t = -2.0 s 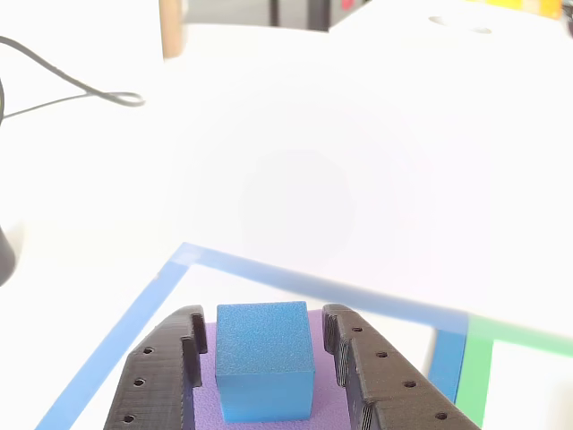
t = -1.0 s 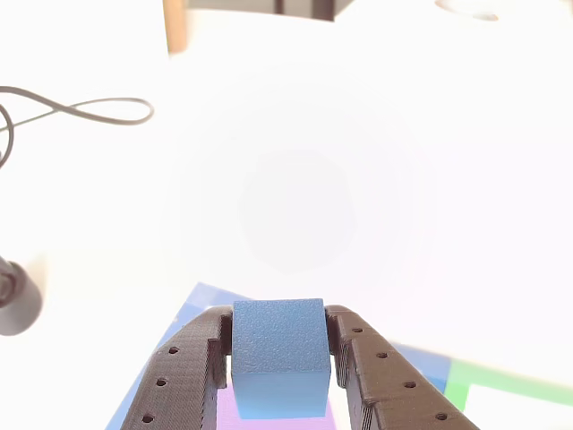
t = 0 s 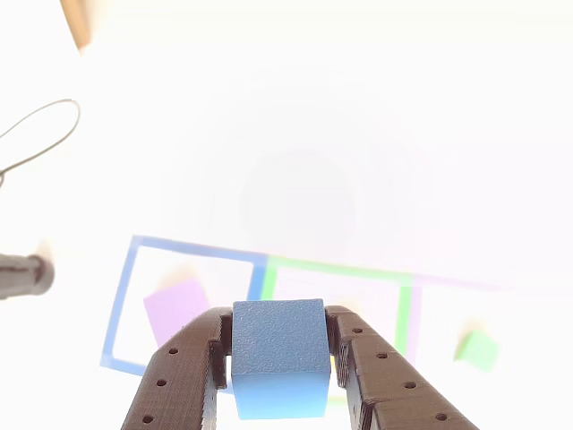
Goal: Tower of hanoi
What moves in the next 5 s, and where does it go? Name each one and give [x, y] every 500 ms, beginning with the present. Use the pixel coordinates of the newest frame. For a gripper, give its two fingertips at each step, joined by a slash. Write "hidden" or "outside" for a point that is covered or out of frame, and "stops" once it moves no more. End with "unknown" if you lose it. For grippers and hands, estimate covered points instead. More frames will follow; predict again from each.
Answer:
small blue cube: [280, 357] [280, 357] [280, 357] [280, 357] [280, 357] [280, 357] [280, 357] [280, 357] [280, 357] [278, 358] [276, 380]
large orange cube: [338, 351] [203, 335] [134, 335] [92, 381] [30, 418] hidden hidden hidden hidden hidden hidden
medium green cube: [477, 350] [344, 291] [269, 270] [249, 306] [221, 353] [203, 391] [245, 411] [253, 412] [269, 403] [271, 401] [259, 399]
black two-finger gripper: [229, 308]/[328, 307] [229, 308]/[328, 307] [229, 308]/[328, 307] [229, 308]/[328, 307] [229, 308]/[328, 307] [229, 308]/[328, 307] [229, 308]/[328, 307] [229, 308]/[328, 307] [229, 308]/[328, 307] [200, 309]/[327, 307] [140, 311]/[327, 307]

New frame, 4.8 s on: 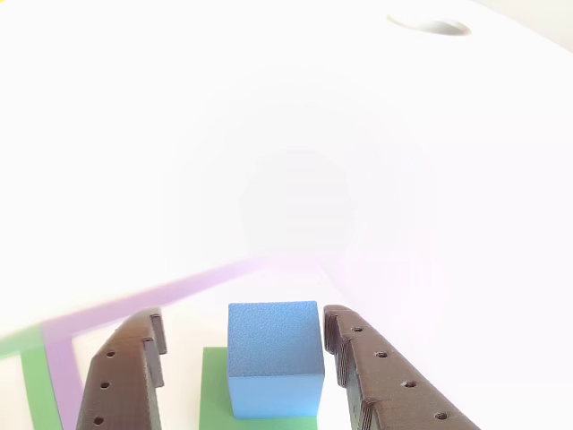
small blue cube: [276, 358] [276, 414] [357, 291] [397, 215] [404, 232] [427, 247] [472, 241] [519, 240] [558, 234] hidden hidden
large orange cube: hidden hidden [199, 306] [226, 252] [204, 285] [162, 329] [153, 336] [151, 349] [172, 350] [207, 341] [238, 334]
medium green cube: [259, 399] hidden [364, 266] [383, 222] [389, 244] [407, 271] [447, 274] [488, 280] [531, 278] [554, 273] [561, 268]
black two-finger gripper: [157, 310]/[327, 307] [115, 314]/[327, 307] [243, 312]/[327, 307] [204, 309]/[327, 307] [97, 319]/[327, 307] [20, 350]/[327, 307] [0, 368]/[327, 307] [0, 354]/[327, 307] [16, 336]/[327, 307] [68, 323]/[328, 307] [138, 311]/[329, 306]

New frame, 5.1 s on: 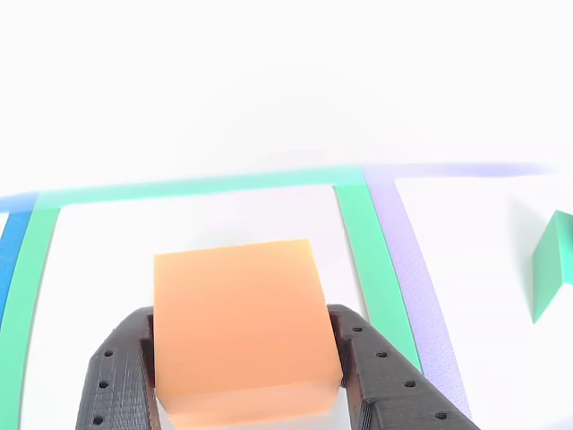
large orange cube: [244, 332] [245, 330] [245, 328] [245, 328] [245, 328] [245, 328] [245, 329] [245, 330] [245, 330] [217, 322] [223, 391]
medium green cube: [562, 267] [525, 318] [487, 369] [516, 366] [544, 363] [567, 360] hidden hidden hidden hidden hidden
black two-finger gripper: [152, 308]/[329, 306] [154, 309]/[330, 307] [155, 309]/[331, 307] [155, 309]/[331, 307] [155, 309]/[331, 307] [155, 309]/[331, 307] [155, 309]/[331, 307] [155, 308]/[331, 306] [155, 308]/[331, 306] [114, 313]/[328, 307] [86, 317]/[327, 307]

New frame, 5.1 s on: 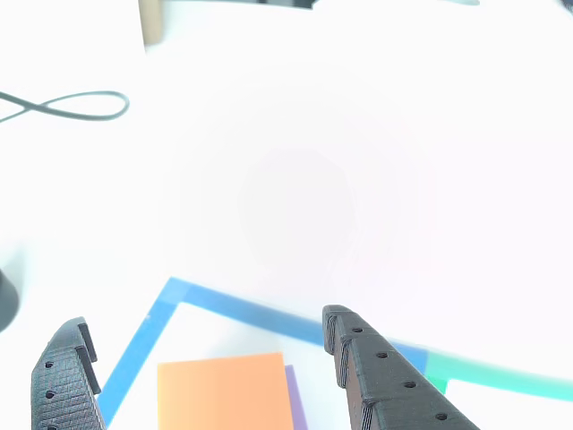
small blue cube: hidden [494, 304] [410, 240] [319, 214] [260, 243] [220, 284] [221, 301] [243, 318] [267, 337] [278, 344] [279, 340]
large orange cube: [226, 408] [154, 318] [71, 279] hidden hidden hidden hidden hidden hidden hidden hidden
medium green cube: hidden [476, 308] [397, 247] [309, 228] [252, 263] [214, 310] [214, 332] [232, 353] [254, 372] [264, 378] [265, 373]
black two-finger gripper: [81, 318]/[327, 307] [223, 314]/[327, 307] [281, 312]/[327, 307] [234, 313]/[327, 307] [154, 313]/[327, 307] [107, 314]/[327, 307] [107, 314]/[327, 307] [124, 312]/[327, 307] [168, 308]/[327, 307] [186, 307]/[327, 307] [219, 307]/[327, 307]

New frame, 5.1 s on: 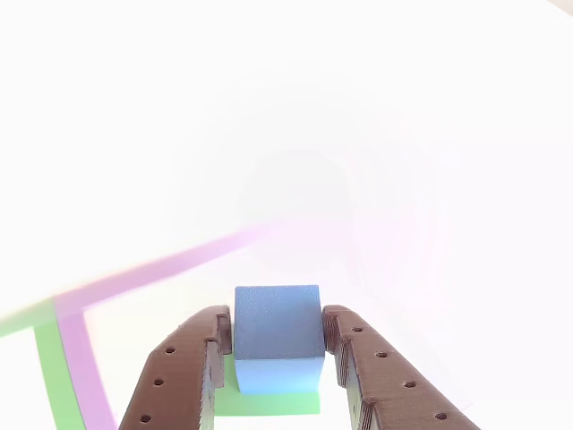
small blue cube: [279, 339] [279, 338] [279, 338] [279, 338] [279, 338] [279, 338] [279, 338] [279, 338] [279, 338] [261, 374] [244, 410]
large orange cube: hidden hidden hidden [69, 377] [123, 326] [75, 322] [0, 351] hidden hidden hidden hidden
medium green cube: [265, 372] [289, 382] [354, 406] [419, 335] [470, 329] [514, 336] [556, 350] [567, 340] [570, 333] [541, 362] [511, 390]

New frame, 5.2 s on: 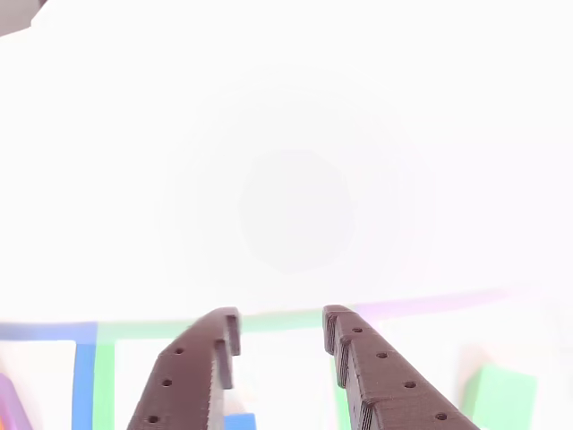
small blue cube: [236, 425] [177, 340] [116, 279] [42, 333] [1, 392] [1, 410] hidden hidden hidden hidden hidden
medium green cube: [500, 401] [374, 293] [259, 207] [193, 230] [188, 271] [211, 294] [192, 312] [194, 323] [226, 322] [249, 319] [261, 315]
black two-finger gripper: [235, 309]/[327, 307] [260, 311]/[327, 308] [256, 312]/[327, 308] [146, 311]/[327, 307] [97, 316]/[327, 307] [87, 317]/[327, 307] [75, 319]/[327, 307] [73, 319]/[327, 307] [118, 313]/[327, 307] [180, 307]/[327, 307] [192, 307]/[329, 307]

